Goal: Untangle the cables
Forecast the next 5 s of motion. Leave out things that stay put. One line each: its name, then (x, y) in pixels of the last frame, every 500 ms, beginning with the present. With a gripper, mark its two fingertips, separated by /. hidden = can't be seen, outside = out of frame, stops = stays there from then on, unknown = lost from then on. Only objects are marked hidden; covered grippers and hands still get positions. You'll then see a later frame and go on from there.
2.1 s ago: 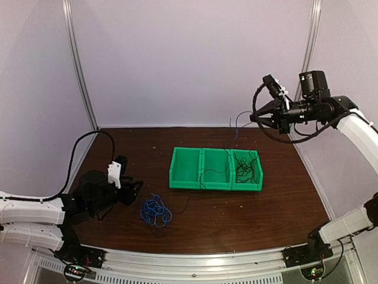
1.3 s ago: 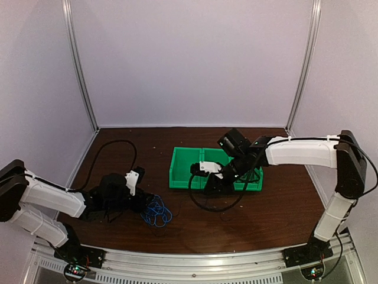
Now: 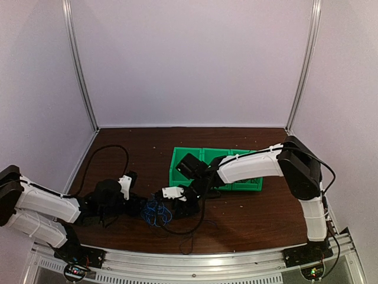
light blue cable: (155, 212) (155, 212) (159, 209) (172, 196) (169, 188) (167, 183) (179, 203) (178, 203) (173, 199) (168, 199) (168, 199)
thin dark blue cable: (184, 225) (184, 224) (182, 216) (175, 191) (175, 180) (189, 156) (192, 173) (192, 156) (206, 118) (220, 107) (216, 114)
thin dark blue cable: (154, 217) (154, 216) (157, 213) (169, 201) (166, 194) (164, 192) (177, 215) (178, 216) (174, 212) stops
robot's left gripper: (137, 195)/(147, 199) (135, 190)/(145, 194) (145, 184)/(153, 192) (165, 183)/(169, 189) (156, 189)/(160, 192) (140, 176)/(147, 180) (158, 180)/(167, 191) (178, 183)/(182, 188) (158, 190)/(161, 193) (143, 193)/(148, 196) (139, 192)/(145, 196)
robot's right gripper: (175, 219)/(173, 210) (172, 213)/(172, 211) (164, 181)/(164, 181) (161, 160)/(161, 160) (168, 127)/(168, 127) (194, 113)/(194, 113) (181, 147)/(181, 147) (177, 136)/(177, 136) (222, 53)/(222, 53) (221, 58)/(221, 58) (220, 71)/(220, 71)

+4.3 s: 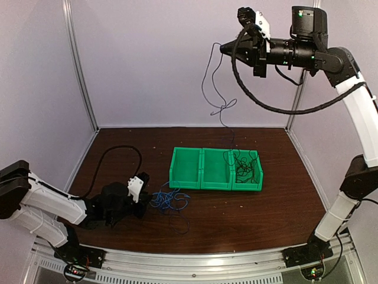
thin dark blue cable: (222, 104) (218, 111) (215, 113) (218, 114) (215, 148) (212, 153) (215, 154) (217, 156) (215, 162) (214, 166) (214, 166)
robot's left gripper: (148, 193)/(152, 196) (141, 191)/(146, 194) (138, 192)/(144, 196) stops
robot's right gripper: (222, 50)/(222, 50) (221, 69)/(221, 69) (223, 57)/(223, 57) (218, 73)/(218, 73) (215, 115)/(215, 115) (213, 122)/(213, 122) (220, 120)/(220, 120) (224, 127)/(224, 127) (213, 145)/(213, 145) (210, 153)/(210, 153) (218, 160)/(218, 160)

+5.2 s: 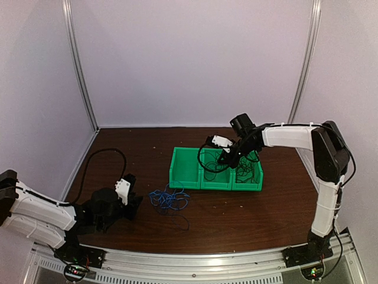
thin dark blue cable: (171, 211) (171, 211) (171, 211) (171, 211) (171, 211) (171, 211) (171, 211) (171, 211) (168, 209) (163, 193) (160, 171)
robot's left gripper: (135, 193)/(142, 197) (136, 194)/(143, 197) (136, 194)/(143, 199) (136, 194)/(143, 198) (136, 191)/(143, 195) (139, 190)/(149, 196) (139, 182)/(150, 188) (137, 182)/(147, 187) (136, 182)/(146, 187) (142, 168)/(150, 179) (152, 164)/(160, 175)
robot's right gripper: (219, 163)/(219, 163) (216, 169)/(216, 169) (215, 172)/(216, 171) (218, 164)/(221, 158) (213, 165)/(215, 162) (201, 165)/(202, 159) (191, 218)/(188, 208) (186, 235)/(183, 225) (182, 230)/(182, 230) (159, 166)/(159, 166) (155, 136)/(155, 136)

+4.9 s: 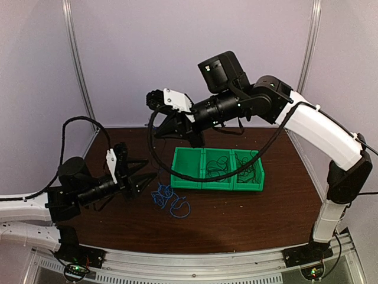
light blue cable: (169, 200) (171, 201) (174, 204) (181, 208) (183, 210) (184, 211) (185, 213) (185, 212) (183, 207) (181, 202) (182, 202)
thin dark blue cable: (160, 175) (160, 159) (161, 143) (166, 129) (168, 128) (170, 129) (173, 131) (177, 131) (186, 122) (193, 115) (191, 115)
robot's left gripper: (148, 161)/(156, 174) (154, 165)/(161, 172) (156, 180)/(161, 184) (156, 186)/(162, 190) (141, 172)/(150, 178) (164, 188)/(171, 198) (181, 183)/(188, 190) (182, 190)/(186, 195) (158, 197)/(163, 201) (158, 177)/(167, 188) (183, 170)/(191, 177)
robot's right gripper: (156, 137)/(156, 137) (155, 137)/(155, 137) (156, 115)/(156, 115) (172, 83)/(172, 83) (170, 84)/(170, 84) (168, 92)/(168, 92) (167, 91)/(167, 91) (169, 86)/(169, 86) (214, 33)/(214, 33) (195, 67)/(195, 67) (193, 68)/(193, 68)

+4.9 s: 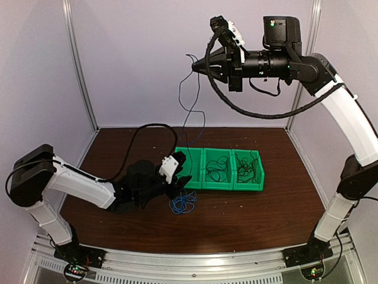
light blue cable: (182, 202) (182, 202) (184, 201) (195, 196) (230, 196) (227, 197) (228, 198) (229, 198) (229, 199) (203, 202) (171, 202)
thin dark blue cable: (190, 115) (197, 114) (208, 108) (225, 78) (255, 72) (246, 76) (249, 81) (249, 82) (250, 83) (273, 64) (276, 70)
robot's left gripper: (182, 169)/(191, 177) (187, 182)/(189, 185) (175, 178)/(177, 180) (166, 183)/(169, 185) (170, 177)/(178, 185) (213, 183)/(219, 191) (219, 196)/(225, 201) (219, 195)/(226, 199) (223, 198)/(223, 198) (191, 205)/(191, 205) (154, 196)/(154, 196)
robot's right gripper: (193, 68)/(193, 68) (204, 62)/(204, 62) (216, 59)/(216, 59) (242, 2)/(242, 2) outside outside (252, 3)/(252, 3) (252, 3)/(252, 3) (252, 4)/(252, 4) outside outside

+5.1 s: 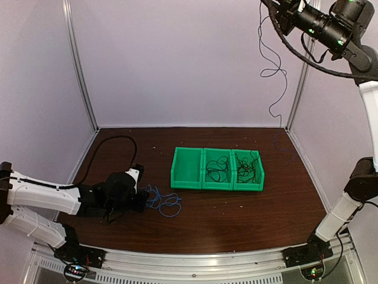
thin dark blue cable: (275, 74) (234, 77) (231, 99) (219, 125) (215, 141) (216, 152) (215, 153) (216, 154) (217, 159) (217, 163) (217, 166)
robot's left gripper: (144, 194)/(149, 195) (131, 183)/(145, 186) (120, 174)/(134, 176) (120, 175)/(135, 177) (124, 170)/(139, 172) (130, 167)/(145, 170) (129, 166)/(144, 169) (130, 166)/(145, 169) (131, 166)/(145, 169) (134, 167)/(148, 170) (134, 168)/(148, 171)
robot's right gripper: outside (238, 13)/(238, 13) (217, 48)/(217, 48) (211, 92)/(211, 92) (214, 112)/(214, 112) (213, 127)/(213, 127) (207, 127)/(207, 127) (210, 126)/(210, 126) (211, 144)/(211, 144) (216, 155)/(216, 155) (212, 161)/(212, 161)

